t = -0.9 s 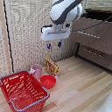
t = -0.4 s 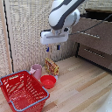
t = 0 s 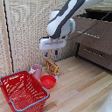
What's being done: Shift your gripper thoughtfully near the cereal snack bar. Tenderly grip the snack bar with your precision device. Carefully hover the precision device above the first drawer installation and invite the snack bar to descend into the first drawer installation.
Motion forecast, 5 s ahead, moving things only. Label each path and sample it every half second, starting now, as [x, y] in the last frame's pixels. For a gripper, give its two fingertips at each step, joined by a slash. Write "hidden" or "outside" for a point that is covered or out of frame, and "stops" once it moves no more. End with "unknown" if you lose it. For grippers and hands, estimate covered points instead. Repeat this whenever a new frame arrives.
yellow cereal snack bar box: [52, 68] [52, 68] [52, 68] [52, 68] [53, 64] [54, 59] [57, 48] [61, 33] [66, 19] [76, 12] [85, 5]
gripper: [56, 55]/[47, 56] [56, 61]/[48, 63] [57, 67]/[48, 68] [57, 68]/[49, 69] [53, 67]/[51, 67] [55, 58]/[52, 58] [58, 47]/[56, 47] [63, 33]/[60, 33] [67, 17]/[64, 18] [75, 3]/[72, 3] outside

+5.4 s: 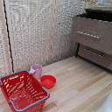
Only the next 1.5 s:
yellow cereal snack bar box: [93, 0] [95, 1] [98, 2] [99, 3]
gripper: outside outside outside [101, 5]/[98, 6]

